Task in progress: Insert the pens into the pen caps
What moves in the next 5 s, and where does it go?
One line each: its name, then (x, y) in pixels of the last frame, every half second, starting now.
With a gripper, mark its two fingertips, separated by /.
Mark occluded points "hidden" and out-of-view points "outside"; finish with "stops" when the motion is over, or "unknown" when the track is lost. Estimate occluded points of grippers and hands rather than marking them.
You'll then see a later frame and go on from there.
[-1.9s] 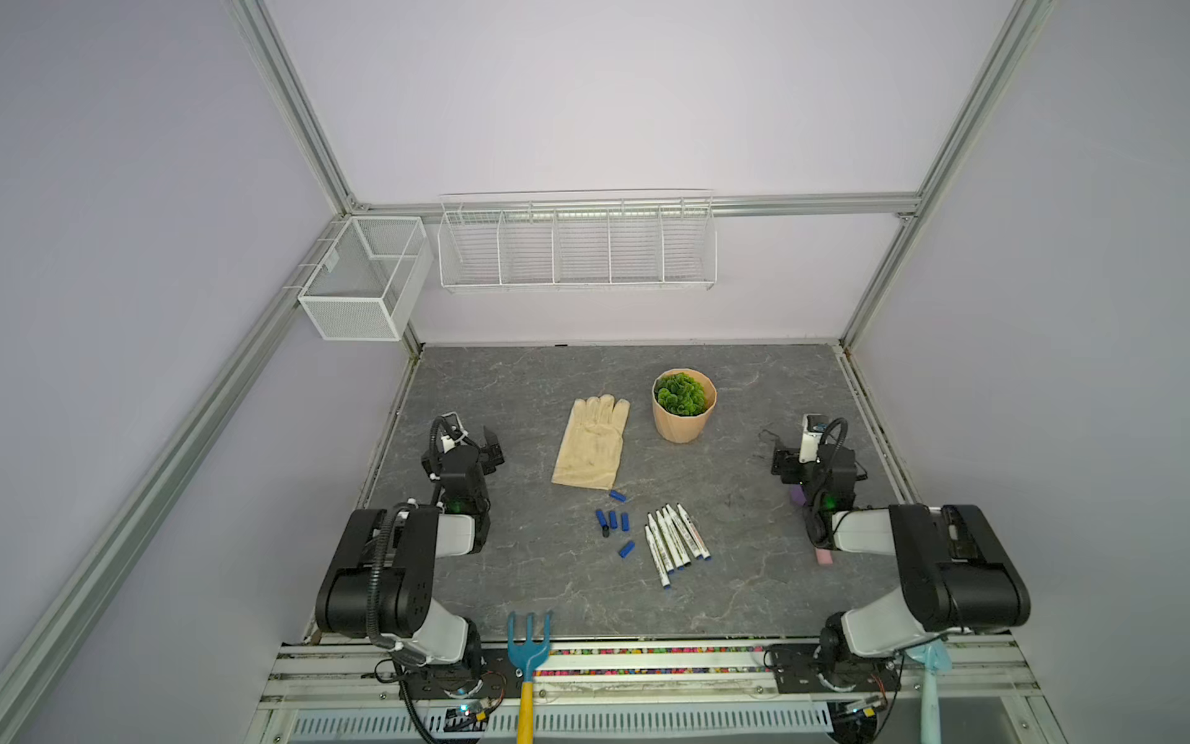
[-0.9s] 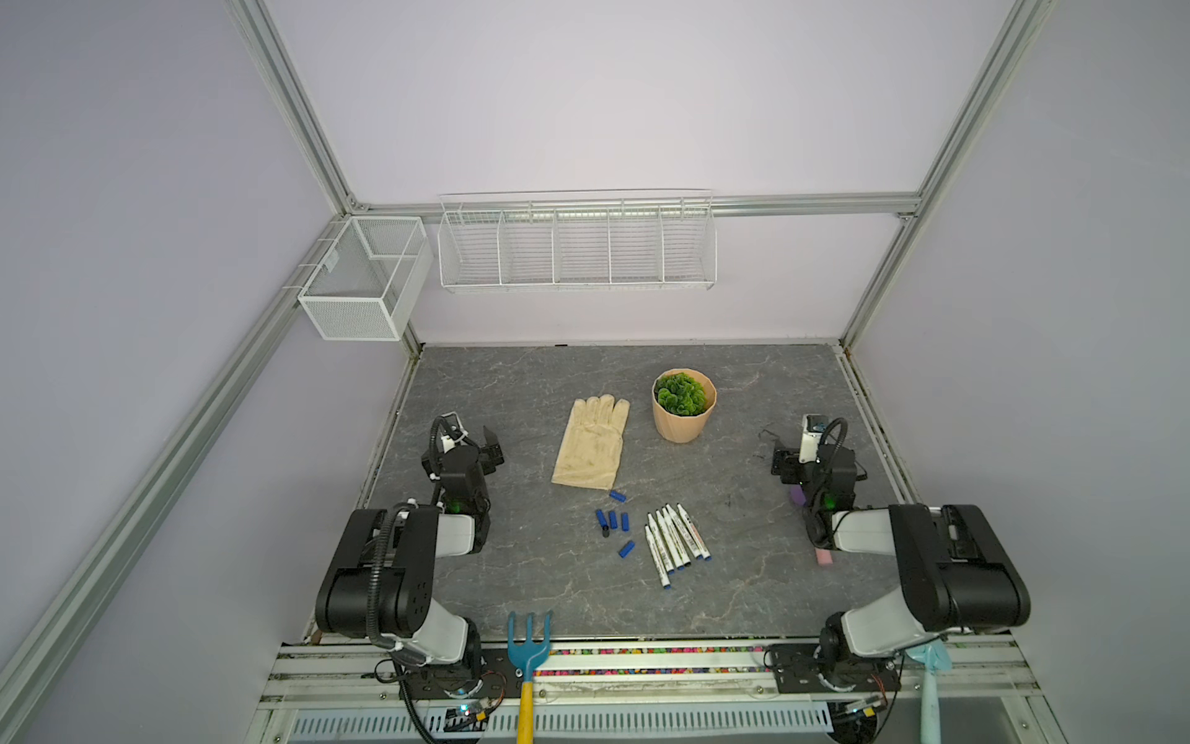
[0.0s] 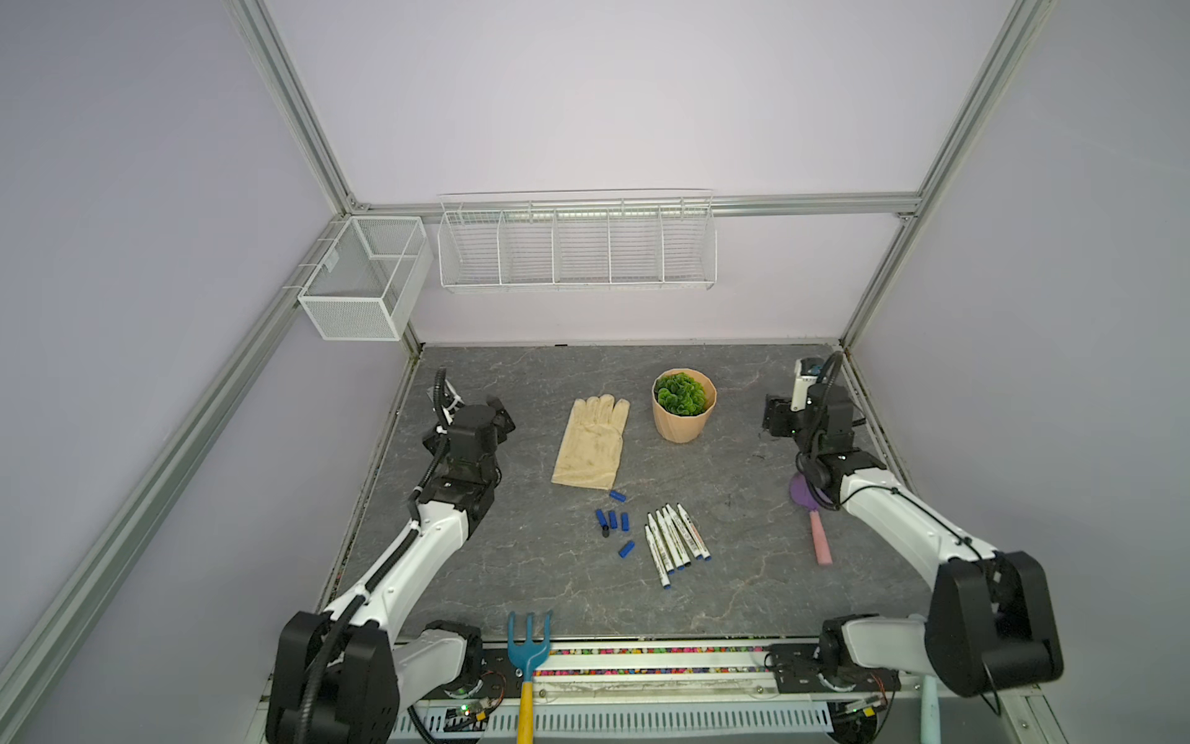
white marker pen: (694, 532) (694, 532) (694, 532) (694, 531) (697, 526) (694, 484) (677, 456) (667, 452) (664, 454) (569, 458) (515, 482)
left gripper: (496, 398)/(454, 402) (531, 432)/(496, 428) (565, 465)/(538, 453) (587, 486)/(565, 469) (591, 490)/(571, 471) (602, 495)/(591, 469) (656, 491)/(645, 482) (677, 476)/(664, 459) (664, 472)/(658, 465) (578, 476)/(569, 472) (526, 495)/(517, 497)
right gripper: (770, 396)/(811, 392) (735, 446)/(766, 440) (701, 496)/(721, 488) (681, 525)/(694, 516) (684, 519)/(696, 512) (686, 474)/(695, 469) (671, 448)/(679, 443) (664, 448)/(671, 443) (664, 458)/(671, 441) (645, 485)/(654, 467) (623, 536)/(638, 526)

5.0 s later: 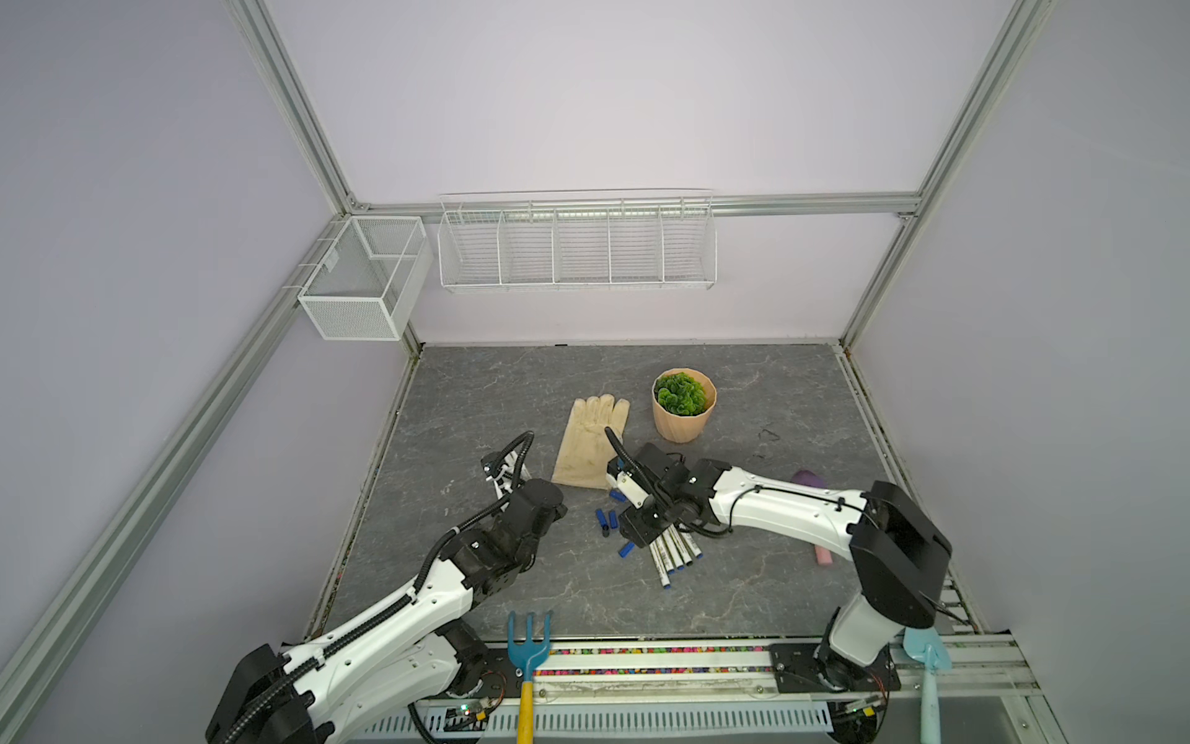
white marker pen: (515, 482) (517, 482) (521, 481) (525, 479) (529, 477) (531, 476) (544, 474) (590, 474) (610, 484) (621, 485) (623, 484)
blue pen cap: hidden (625, 521) (622, 523) (619, 522) (618, 521) (617, 521) hidden (651, 474) (641, 452) (632, 447) (628, 448)
left gripper: (526, 495)/(517, 497) (528, 495)/(519, 497) (533, 494)/(523, 496) (536, 492)/(527, 494) (540, 490)/(530, 492) (542, 489)/(533, 491) (555, 489)/(545, 490) (600, 491)/(589, 485) (623, 499)/(613, 494) (634, 501)/(625, 495) (636, 500)/(627, 495)
right gripper: (623, 536)/(638, 526) (619, 526)/(634, 523) (617, 524)/(630, 520) (616, 523)/(627, 519) (617, 523)/(627, 519) (618, 522)/(627, 518) (624, 509)/(634, 505) (644, 466)/(653, 460) (635, 443)/(643, 437) (627, 436)/(635, 431) (625, 437)/(632, 432)

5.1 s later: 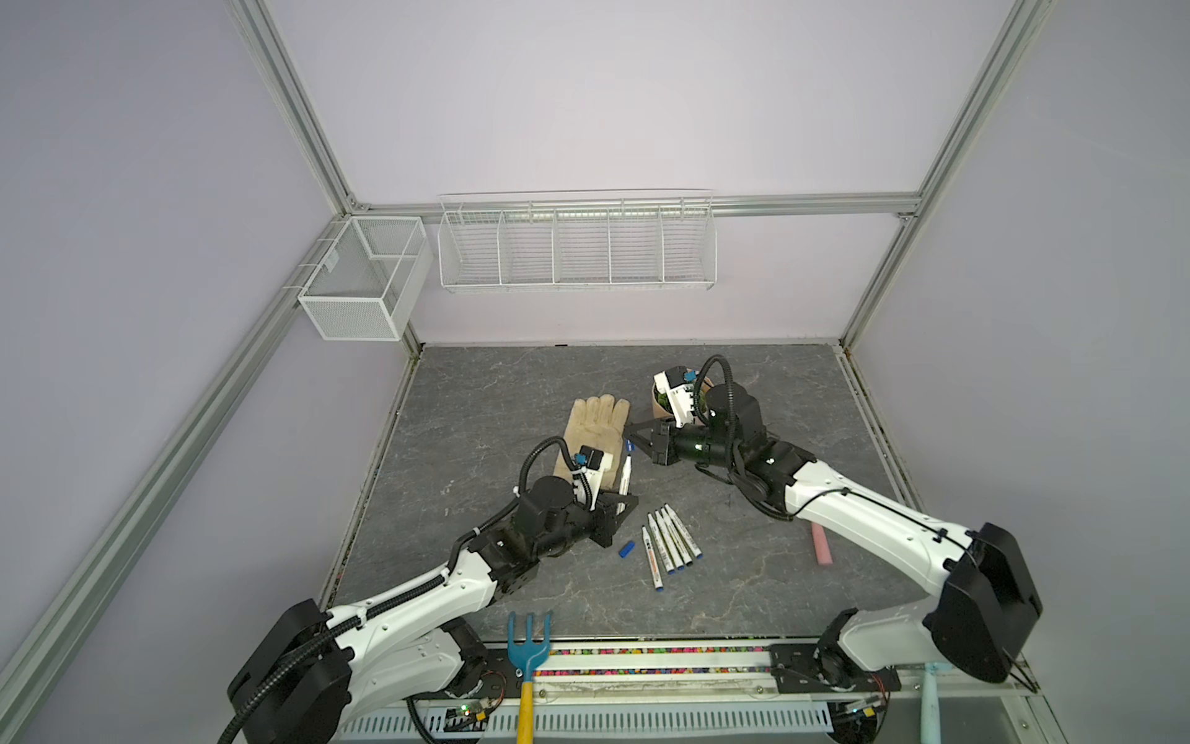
white marker pen: (623, 484) (624, 484) (630, 486) (636, 491) (641, 494) (649, 495) (647, 502) (649, 501) (651, 500) (646, 507) (645, 511)
blue pen cap: (628, 448) (628, 451) (633, 454) (640, 459) (645, 463) (653, 463) (654, 471) (654, 470) (654, 469) (654, 479) (656, 485)
left gripper: (636, 500)/(627, 495) (639, 499)/(629, 493) (644, 499)/(636, 493) (651, 504)/(643, 498) (657, 508)/(650, 502) (667, 509)/(659, 502) (664, 517)/(657, 510) (666, 515)/(658, 508) (667, 513)/(660, 506) (659, 520)/(652, 514) (658, 523)/(651, 517)
right gripper: (625, 437)/(632, 432) (623, 440)/(631, 434) (628, 443)/(636, 437) (636, 448)/(643, 441) (641, 452)/(649, 445) (649, 454)/(655, 446) (651, 461)/(656, 454) (652, 461)/(657, 454) (653, 461)/(658, 454) (654, 473)/(660, 465) (656, 480)/(662, 472)

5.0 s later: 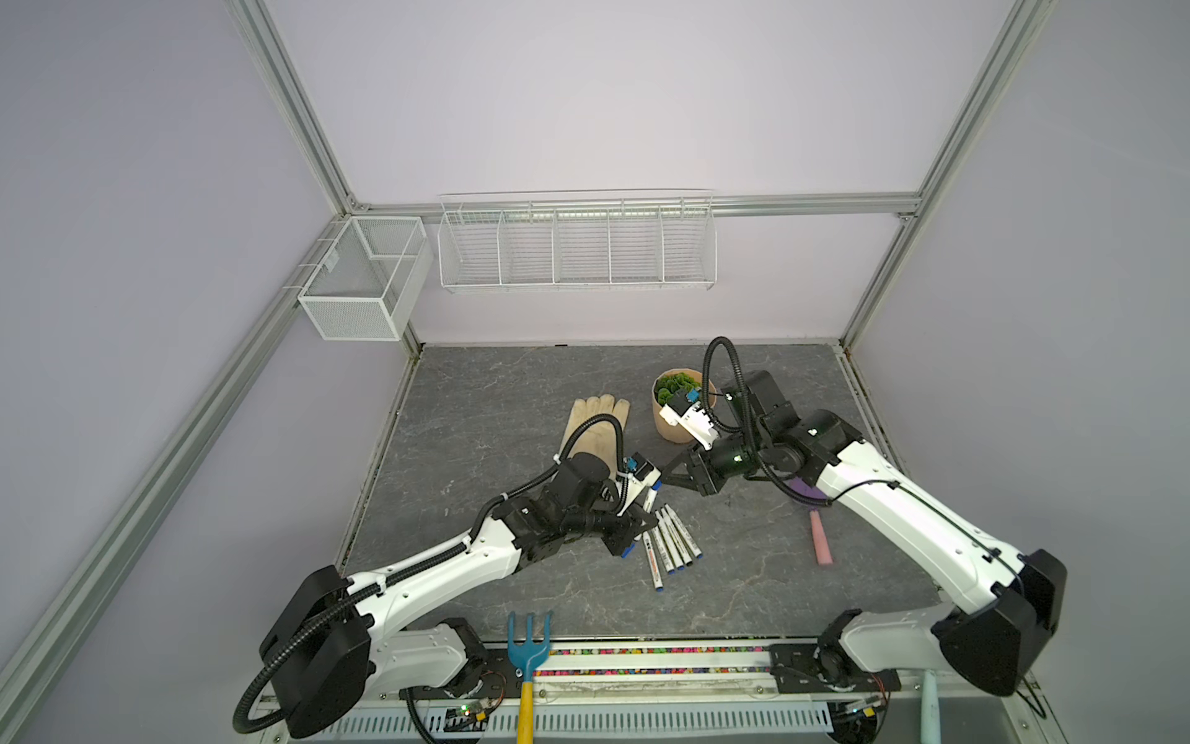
white marker pen: (645, 511) (645, 513) (642, 519) (641, 501) (627, 459) (592, 435) (585, 448) (584, 445) (589, 451) (592, 450) (615, 462)
blue pen cap: (656, 485) (656, 491) (654, 498) (646, 478) (624, 436) (588, 413) hidden hidden hidden (595, 426) (615, 438)
left gripper: (658, 523)/(651, 517) (656, 528)/(649, 521) (653, 534)/(645, 526) (652, 518)/(643, 510) (638, 476)/(628, 469) (605, 448)/(594, 444) (593, 459)/(582, 457) (593, 457)/(581, 455) (596, 463)/(584, 461) (600, 463)/(589, 460) (623, 475)/(614, 469)
right gripper: (656, 480)/(662, 472) (656, 487)/(662, 480) (654, 493)/(660, 485) (647, 493)/(655, 481) (661, 479)/(671, 464) (692, 456)/(708, 443) (692, 469)/(707, 454) (684, 488)/(698, 471) (680, 494)/(694, 476) (678, 496)/(691, 477) (663, 477)/(676, 460)

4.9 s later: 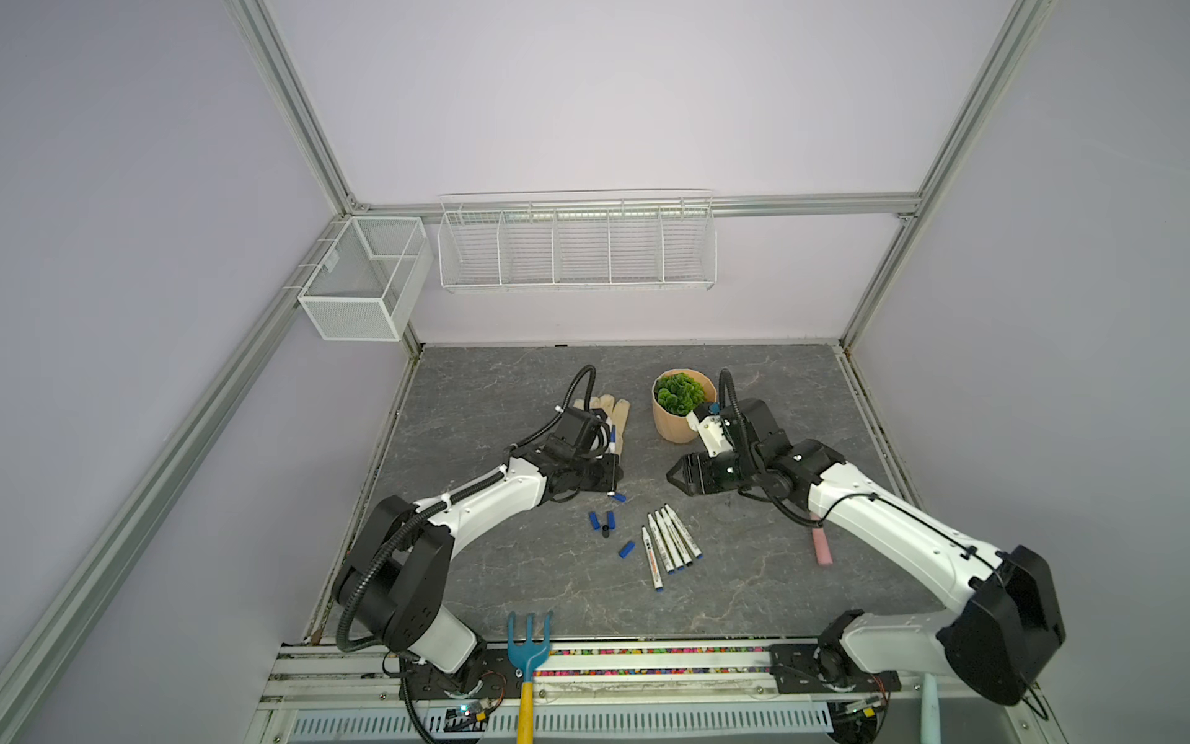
white marker pen: (612, 461) (629, 465) (638, 467) (659, 465) (703, 480) (705, 478) (690, 474) (677, 474) (678, 474) (681, 474) (688, 474)
white marker pen: (684, 530) (684, 530) (684, 530) (684, 530) (684, 530) (684, 530) (684, 530) (684, 530) (687, 530) (691, 526) (692, 503)
blue pen cap: (612, 437) (629, 440) (638, 439) (663, 436) hidden (701, 454) (689, 452) (677, 451) hidden hidden hidden
left gripper: (619, 474)/(610, 469) (640, 477)/(631, 471) (651, 478)/(643, 471) (658, 484)/(649, 471) (641, 485)/(636, 465) (630, 488)/(628, 465) (625, 490)/(623, 465) (621, 490)/(617, 464) (619, 490)/(615, 464) (623, 493)/(619, 467) (645, 499)/(638, 478)
right gripper: (667, 480)/(681, 463) (644, 467)/(655, 450) (634, 459)/(643, 447) (655, 456)/(664, 450) (699, 468)/(710, 464) (701, 463)/(712, 459) (694, 492)/(705, 482) (682, 525)/(695, 514) (678, 529)/(691, 522) (681, 524)/(691, 518) (685, 498)/(694, 492)

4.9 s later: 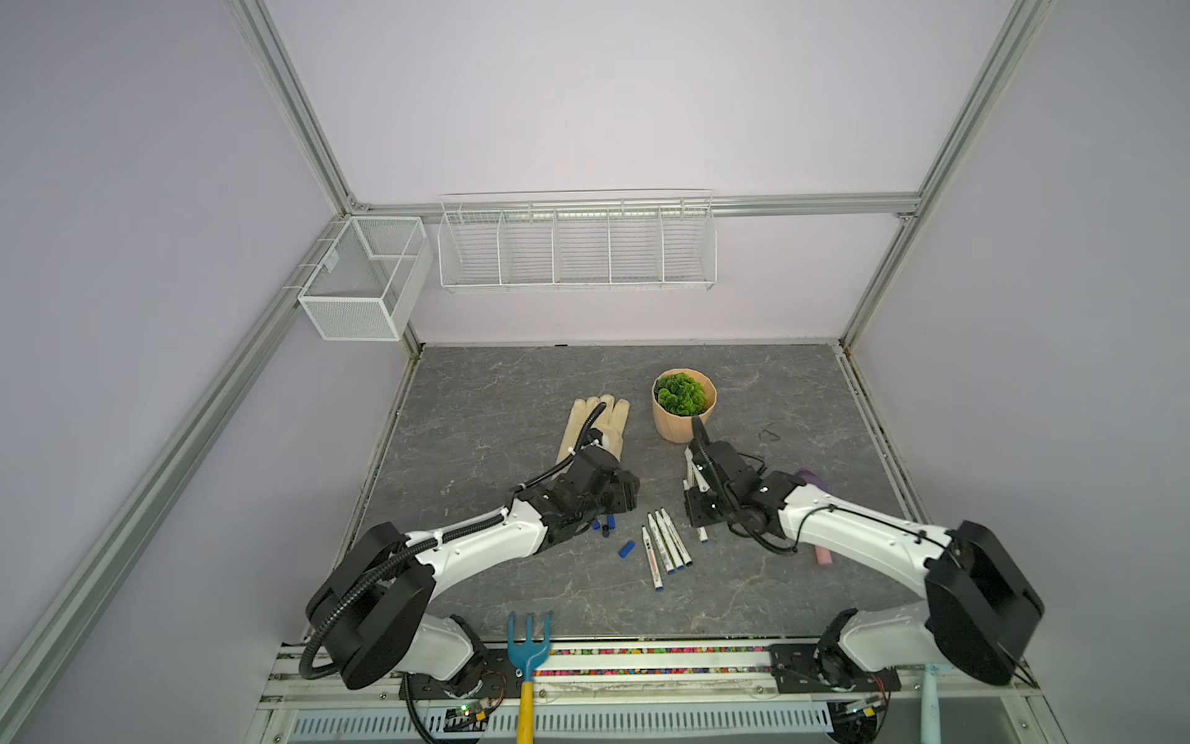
white marker pen: (695, 511) (678, 471) (671, 469) (673, 471) (634, 467) (578, 470) (563, 473) stops
left gripper: (636, 498)/(632, 476) (679, 500)/(664, 483) (682, 491)/(669, 478) (677, 487)/(669, 480) (643, 485)/(632, 480) (591, 485)/(579, 485) (575, 486)/(564, 487) stops
right gripper: (688, 506)/(697, 500) (672, 466)/(680, 460) (666, 465)/(673, 458) (673, 469)/(682, 454) (653, 489)/(666, 474) (626, 543)/(639, 530) (620, 558)/(633, 546) (618, 563)/(632, 552) (615, 557)/(629, 548) stops

